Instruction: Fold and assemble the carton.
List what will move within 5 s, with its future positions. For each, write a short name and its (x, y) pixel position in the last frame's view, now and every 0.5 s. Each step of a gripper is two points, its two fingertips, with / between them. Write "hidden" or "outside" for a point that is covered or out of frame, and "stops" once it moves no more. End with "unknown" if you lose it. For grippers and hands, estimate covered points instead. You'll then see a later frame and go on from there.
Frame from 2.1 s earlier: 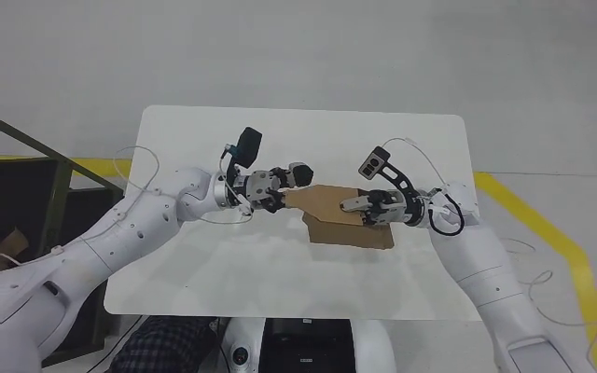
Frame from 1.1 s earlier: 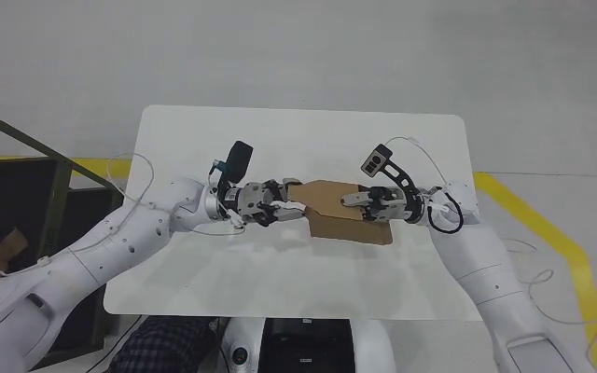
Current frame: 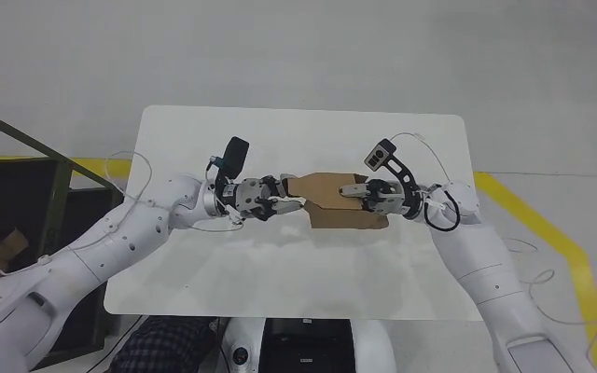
robot's left gripper: (304, 185)/(301, 209) (305, 188)/(302, 213) (307, 185)/(305, 210) (311, 190)/(311, 200) (317, 191)/(317, 200) (311, 188)/(311, 200) (286, 168)/(287, 179) (294, 164)/(295, 178) (305, 177)/(306, 191) (307, 174)/(307, 188) (310, 178)/(310, 192)

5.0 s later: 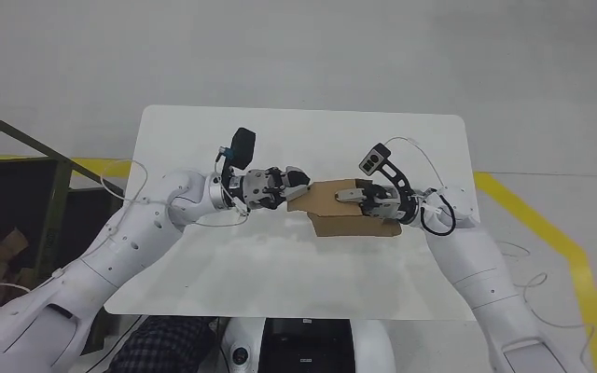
brown cardboard carton: (346, 208) (346, 209) (346, 208) (340, 206) (335, 204) stops
robot's left gripper: (310, 178)/(310, 192) (316, 177)/(316, 191) (308, 181)/(308, 195) (310, 183)/(310, 200) (306, 183)/(306, 201) (295, 173)/(296, 195) (299, 181)/(299, 202) (302, 184)/(302, 213) (296, 169)/(297, 230) (304, 176)/(303, 227) (287, 161)/(288, 210)

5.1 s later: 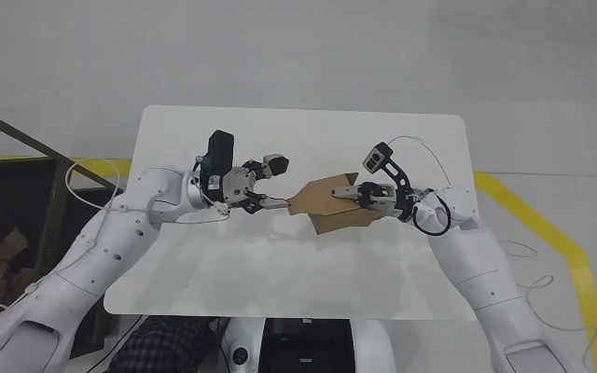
robot's left gripper: (287, 160)/(289, 209) (295, 165)/(296, 207) (303, 175)/(304, 211) (307, 176)/(308, 211) (313, 179)/(313, 212) (316, 177)/(316, 211) (319, 179)/(320, 213) (306, 177)/(307, 215) (294, 170)/(296, 231) (305, 169)/(306, 230) (309, 170)/(311, 231)
robot's right gripper: (332, 192)/(332, 192) (330, 193)/(330, 193) (330, 193)/(330, 193) (328, 195)/(328, 195) (327, 195)/(327, 196) (326, 195)/(326, 196) (328, 195)/(328, 195) (333, 190)/(333, 190) (336, 183)/(336, 184) (323, 189)/(322, 189) (316, 189)/(316, 189)

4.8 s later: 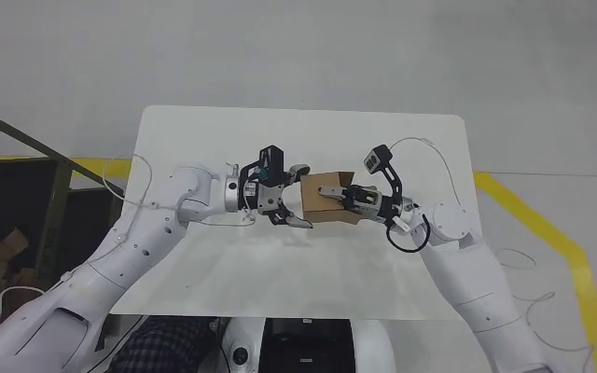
brown cardboard carton: (332, 198) (331, 199) (331, 199) (331, 200) (332, 200) (334, 203) (335, 205) (332, 202) (325, 194) (318, 186) (315, 184)
robot's left gripper: (308, 169)/(310, 230) (311, 176)/(312, 226) (311, 178)/(312, 221) (309, 180)/(311, 221) (308, 180)/(310, 223) (312, 182)/(311, 226) (314, 183)/(313, 227) (314, 183)/(313, 228) (312, 183)/(311, 226) (296, 174)/(298, 215) (290, 165)/(294, 206)
robot's right gripper: (319, 189)/(319, 189) (316, 190)/(315, 190) (316, 191)/(315, 192) (338, 177)/(326, 192) (349, 184)/(349, 184) (327, 201)/(327, 201) (314, 206)/(314, 206) (305, 210)/(305, 211) (313, 202)/(313, 202) (354, 182)/(354, 182) (333, 215)/(333, 215)

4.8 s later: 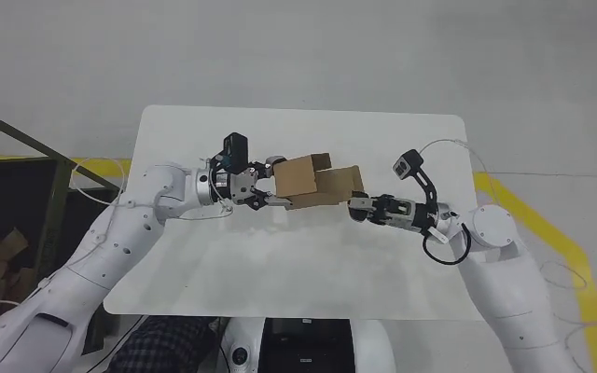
brown cardboard carton: (314, 182) (317, 187) (320, 192) (322, 196) (323, 198) (323, 199) (323, 199) (322, 196) stops
robot's left gripper: (288, 164)/(292, 204) (294, 169)/(296, 209) (298, 174)/(300, 215) (300, 176)/(302, 217) (301, 181)/(302, 222) (302, 179)/(302, 221) (302, 178)/(303, 220) (296, 173)/(298, 215) (295, 170)/(297, 213) (300, 175)/(301, 217) (300, 175)/(302, 217)
robot's right gripper: (348, 202)/(347, 202) (332, 205)/(332, 205) (328, 202)/(328, 202) (338, 187)/(338, 187) (351, 165)/(351, 165) (337, 179)/(337, 179) (328, 184)/(328, 184) (382, 159)/(382, 159) (355, 187)/(355, 187) (346, 188)/(346, 188) (350, 185)/(350, 185)

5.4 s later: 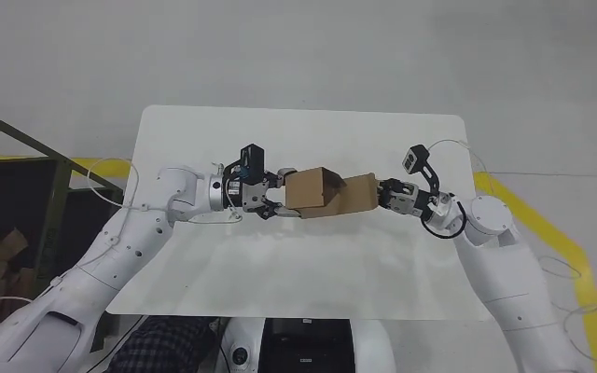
robot's right gripper: (358, 182)/(358, 183) (350, 182)/(350, 183) (401, 151)/(401, 152) (357, 184)/(357, 184) (344, 189)/(344, 189) (333, 192)/(333, 192) (326, 199)/(326, 199) (343, 186)/(343, 186) (336, 185)/(336, 185) (323, 196)/(323, 196) (317, 197)/(318, 197)

